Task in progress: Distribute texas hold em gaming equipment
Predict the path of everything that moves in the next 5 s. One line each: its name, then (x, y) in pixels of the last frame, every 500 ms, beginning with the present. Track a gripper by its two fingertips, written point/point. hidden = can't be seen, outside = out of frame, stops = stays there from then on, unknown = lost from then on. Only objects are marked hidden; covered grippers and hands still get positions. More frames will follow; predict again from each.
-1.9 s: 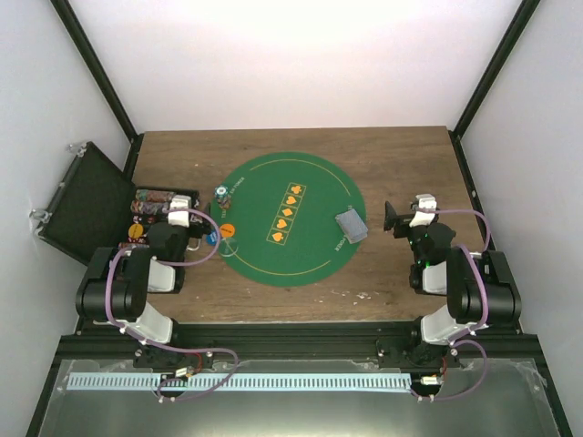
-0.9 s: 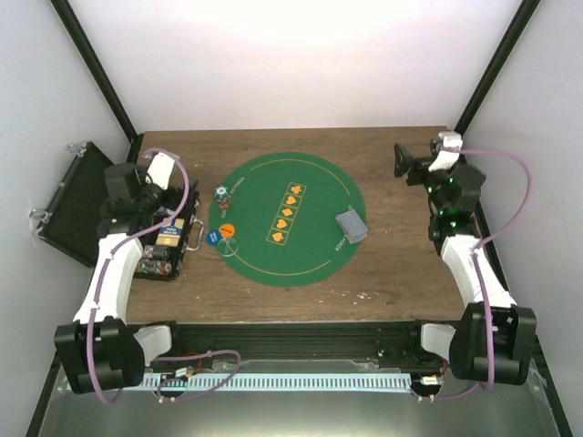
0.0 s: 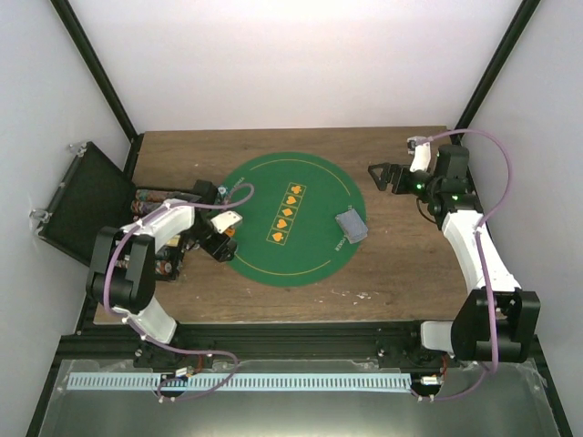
clear round dealer button: hidden hidden hidden hidden hidden (255, 199) (260, 194) hidden (294, 156) (310, 161) (312, 164)
robot's left gripper: (214, 244)/(232, 258) (220, 238)/(235, 252) (226, 255)/(237, 270) (224, 255)/(236, 273) (227, 258)/(235, 272) (248, 192)/(259, 206) (252, 188)/(264, 202) (250, 183)/(263, 196) (243, 169)/(266, 192) (220, 185)/(243, 204) (217, 200)/(239, 218)
robot's right gripper: (369, 168)/(395, 168) (367, 169)/(393, 168) (367, 169)/(393, 168) (366, 169)/(392, 168) (365, 165)/(391, 165) (293, 180)/(305, 182) (266, 181)/(272, 185) (263, 186)/(264, 187) (277, 169)/(278, 170) (323, 157)/(324, 158) (314, 162)/(318, 168)

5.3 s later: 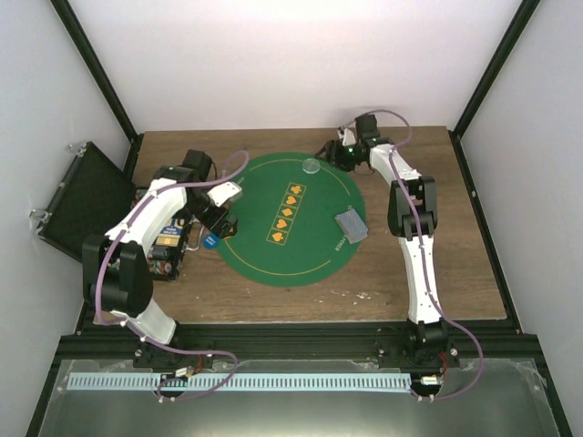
blue small blind button: (210, 241) (210, 241) hidden hidden hidden hidden (217, 257) (248, 263) (304, 258) hidden hidden
robot's left gripper: (213, 215)/(234, 233) (211, 231)/(228, 245) (207, 230)/(221, 246) (207, 233)/(216, 249) (207, 238)/(213, 250) (208, 243)/(214, 254) (211, 252)/(217, 263) (244, 258)/(247, 271) (305, 254)/(305, 269) (332, 241)/(335, 255) (339, 231)/(344, 259)
robot's right gripper: (317, 156)/(329, 162) (329, 144)/(349, 144) (333, 159)/(354, 159) (334, 164)/(355, 164) (334, 164)/(355, 164) (334, 164)/(355, 163) (334, 165)/(355, 164) (332, 166)/(351, 165) (342, 178)/(364, 180) (367, 167)/(394, 171) (365, 172)/(393, 175)

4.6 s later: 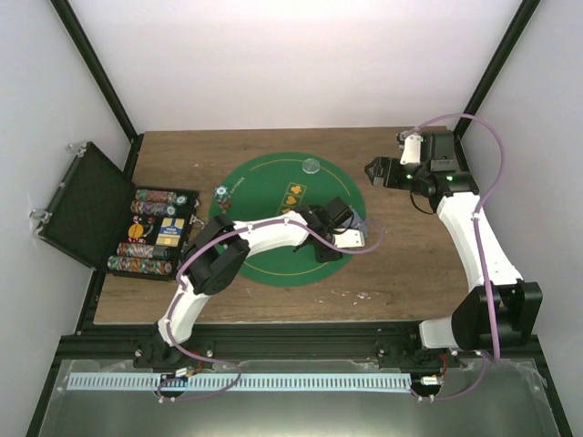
orange big blind button: hidden hidden (227, 230) (227, 230) (225, 230) hidden hidden hidden hidden (242, 269) (242, 269)
single blue-backed playing card: (352, 225) (352, 225) (352, 225) (352, 225) (352, 225) (352, 225) (352, 225) (352, 225) (352, 225) (352, 225) (365, 224)
robot's left gripper: (333, 243)/(335, 258) (336, 228)/(341, 256) (238, 222)/(256, 244) (218, 219)/(235, 228) (220, 223)/(234, 232) (223, 235)/(233, 243) (235, 254)/(244, 265) (242, 258)/(252, 272) (222, 214)/(241, 230) (205, 212)/(229, 226) (208, 216)/(231, 229)
robot's right gripper: (367, 168)/(393, 172) (365, 172)/(393, 175) (360, 172)/(386, 176) (360, 173)/(386, 176) (359, 174)/(385, 178) (359, 174)/(384, 178) (357, 174)/(382, 177) (358, 176)/(385, 178) (333, 198)/(360, 186) (335, 221)/(360, 208) (339, 231)/(366, 219)

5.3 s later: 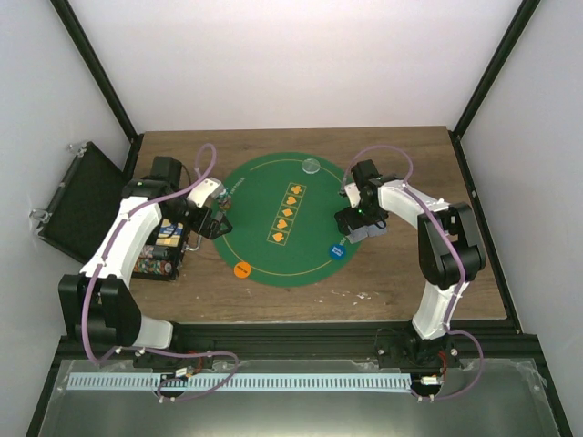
single blue-backed playing card: (374, 223) (374, 223) (374, 223) (372, 223) (370, 224) (370, 224) (372, 223) (372, 223) (380, 217) (377, 215) (354, 216)
robot's right gripper: (340, 231)/(367, 219) (368, 191)/(396, 189) (370, 212)/(383, 214) (376, 213)/(388, 216) (373, 214)/(379, 216) (373, 216)/(378, 219) (376, 208)/(383, 211) (373, 210)/(380, 213) (373, 216)/(374, 217) (386, 186)/(386, 186) (352, 204)/(352, 204)

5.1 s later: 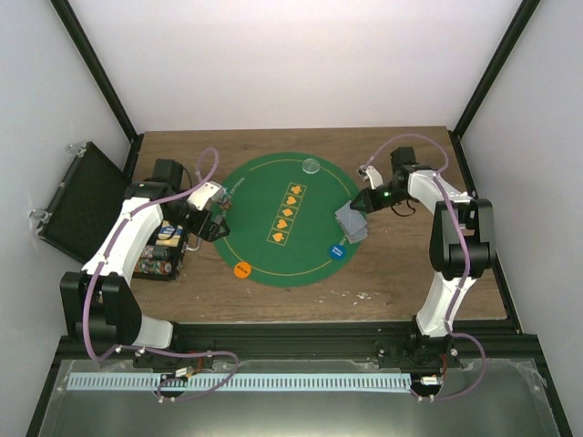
deck of blue-backed cards: (352, 226) (352, 226) (352, 226) (352, 226) (352, 226) (352, 226) (352, 226) (348, 227) (341, 228) (297, 252) (280, 265)
single blue-backed playing card: (351, 217) (352, 220) (353, 224) (353, 224) (353, 224) (353, 225) (353, 226) (348, 226) (341, 227) (297, 252) (280, 265)
robot's left gripper: (206, 219)/(229, 232) (206, 219)/(228, 232) (206, 220)/(228, 233) (206, 220)/(228, 233) (206, 220)/(229, 233) (207, 221)/(229, 234) (207, 221)/(229, 234) (207, 221)/(229, 234) (207, 221)/(229, 233) (196, 215)/(219, 225) (198, 216)/(220, 226)
robot's right gripper: (352, 206)/(352, 206) (351, 207)/(356, 206) (348, 205)/(372, 202) (342, 215)/(367, 209) (341, 220)/(366, 213) (335, 227)/(360, 218) (335, 233)/(359, 223) (342, 230)/(357, 223) (329, 232)/(338, 225) (286, 262)/(291, 251) (274, 279)/(279, 257)

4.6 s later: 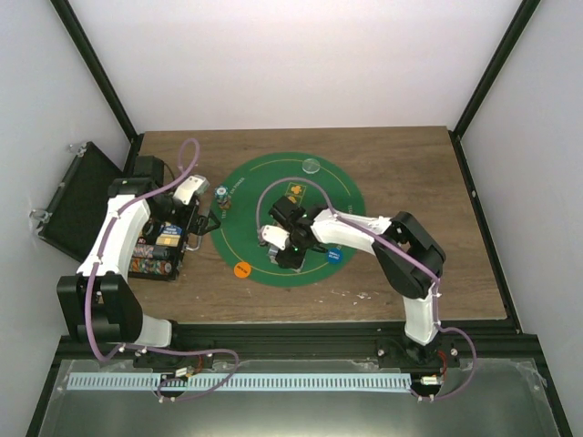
deck of blue-backed cards: (286, 259) (278, 268) (278, 268) (280, 268) (281, 268) (281, 268) (281, 267) (278, 254) (272, 233) (270, 227) (271, 224)
single blue-backed playing card: (286, 259) (278, 267) (278, 267) (280, 267) (281, 267) (281, 267) (281, 266) (278, 253) (272, 232) (270, 226) (271, 223)
robot's left gripper: (196, 215)/(219, 225) (199, 216)/(221, 227) (230, 205)/(242, 229) (273, 256)/(267, 287) (281, 246)/(276, 278) (279, 252)/(274, 283) (281, 257)/(278, 279) (281, 259)/(279, 275) (266, 229)/(268, 245) (263, 224)/(265, 240) (264, 220)/(266, 236)
robot's right gripper: (282, 266)/(286, 255) (273, 280)/(279, 254) (268, 261)/(278, 230) (322, 223)/(346, 216) (320, 226)/(343, 221) (319, 227)/(343, 222) (319, 227)/(342, 223) (318, 226)/(341, 223) (297, 222)/(311, 222) (280, 222)/(288, 223) (271, 222)/(275, 223)

